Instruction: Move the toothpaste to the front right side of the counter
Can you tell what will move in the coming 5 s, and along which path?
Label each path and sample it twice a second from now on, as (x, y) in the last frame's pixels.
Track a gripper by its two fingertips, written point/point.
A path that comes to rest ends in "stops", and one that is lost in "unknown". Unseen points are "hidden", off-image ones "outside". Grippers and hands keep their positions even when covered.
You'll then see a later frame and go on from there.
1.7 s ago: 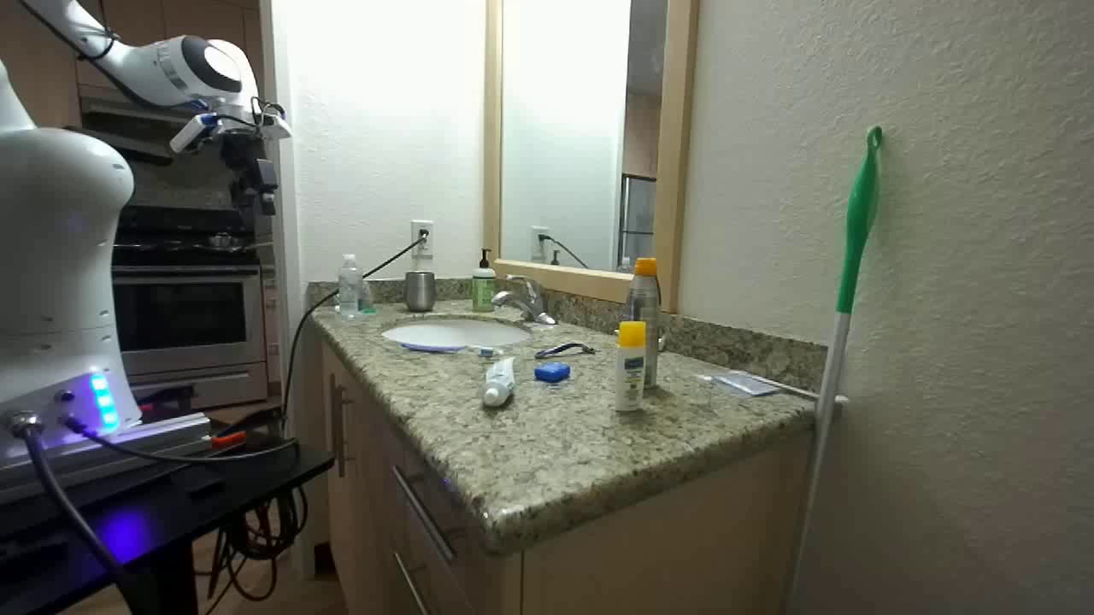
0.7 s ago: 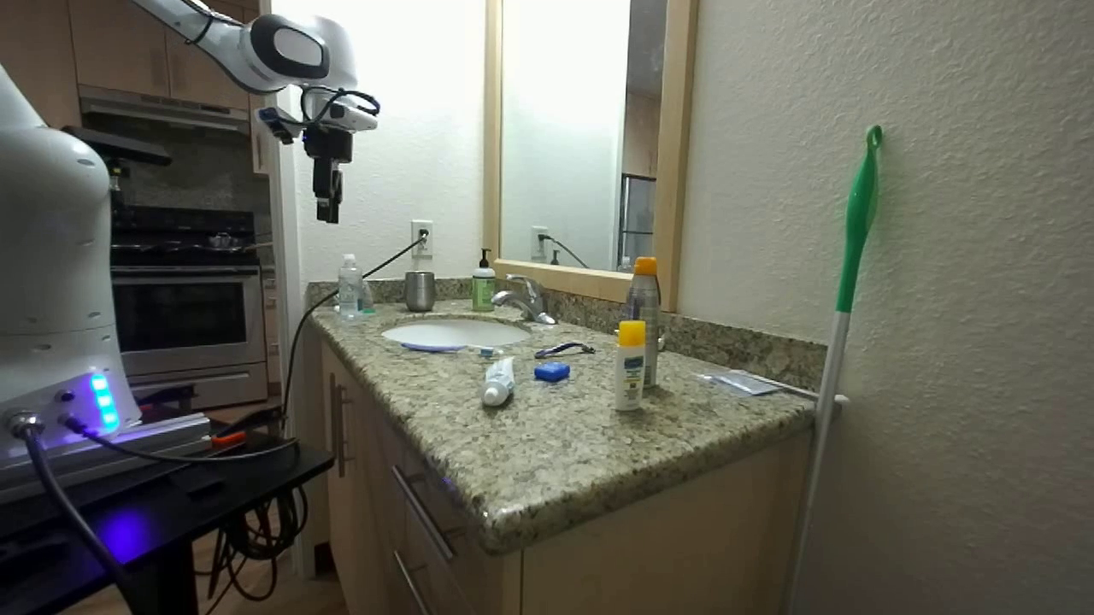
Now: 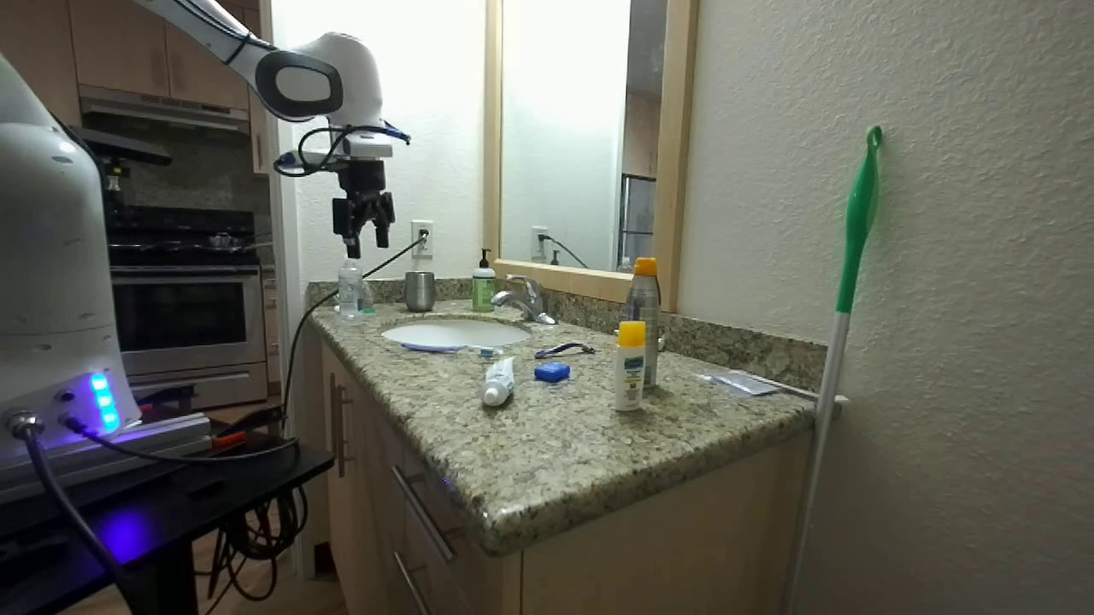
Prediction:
white toothpaste tube: (499, 381) (499, 381) (499, 381) (499, 381) (499, 381) (499, 381) (497, 382) (494, 383) (489, 383) (476, 380) (475, 327)
gripper: (357, 257)/(382, 247) (372, 274)/(415, 260) (376, 271)/(420, 257) (431, 281)/(483, 260) (468, 307)/(521, 284) (455, 328)/(511, 311) (447, 365)/(505, 359) (444, 377)/(504, 374) (446, 380)/(501, 376) (462, 385)/(487, 384) (472, 341)/(481, 339)

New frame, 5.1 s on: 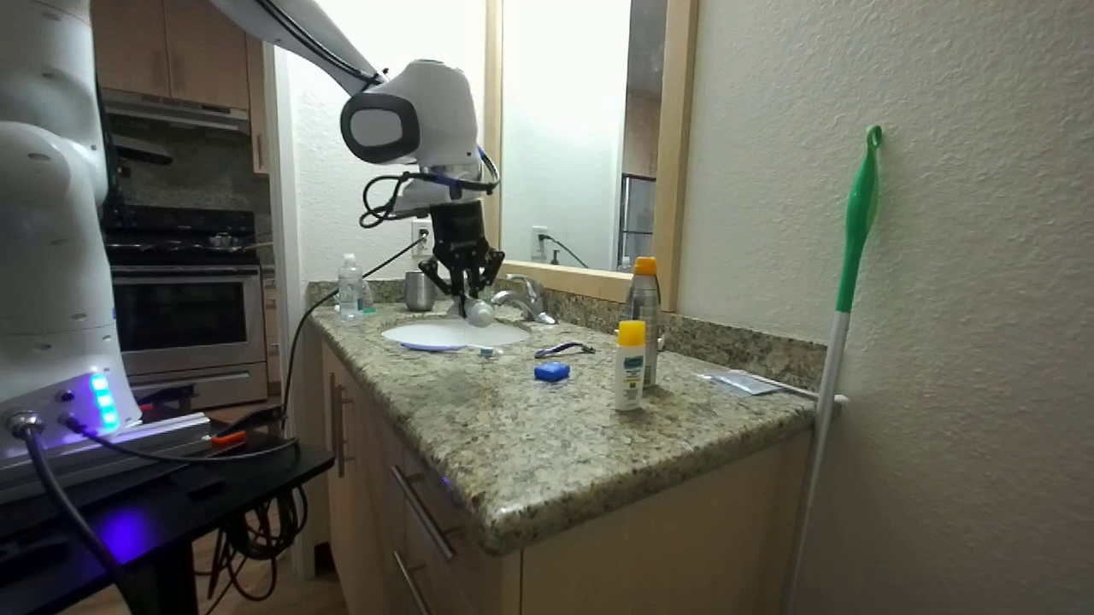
white toothpaste tube: (475, 309) (441, 279) (412, 273) (347, 294) (326, 312) (318, 321) (346, 320) (347, 316) stops
gripper: (465, 319)/(474, 317) (427, 282)/(434, 280) (406, 279)/(412, 278) (335, 293)/(340, 293) (314, 318)/(318, 318) (303, 323)/(306, 324) (339, 326)/(340, 327) (336, 319)/(336, 319) stops

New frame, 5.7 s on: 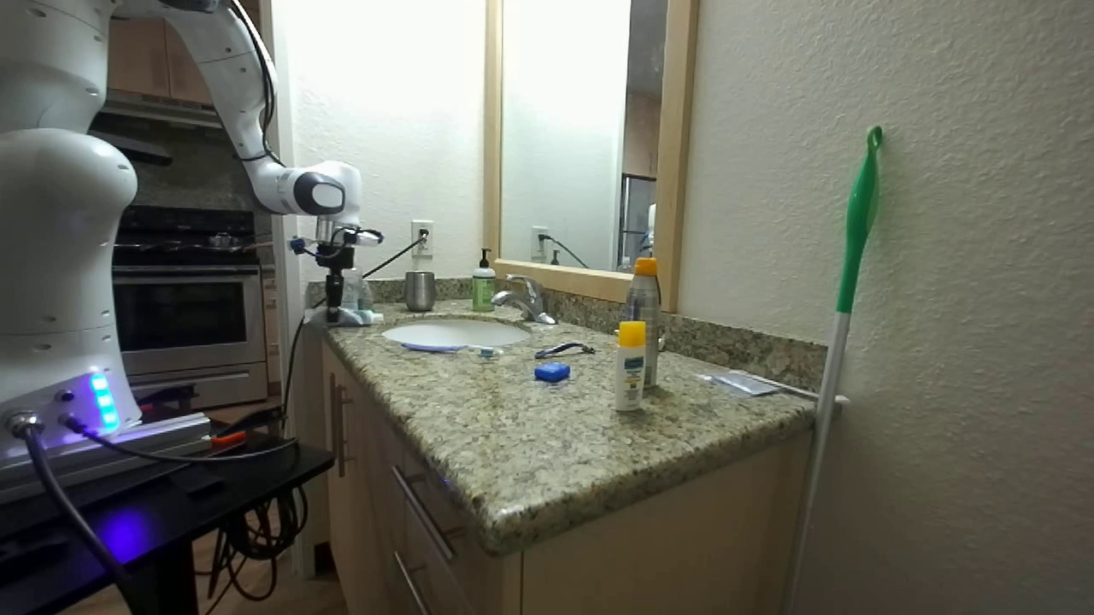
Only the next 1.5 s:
gripper: (333, 321)/(332, 319) (335, 319)/(333, 314) (336, 301)/(345, 299) (340, 261)/(367, 257)

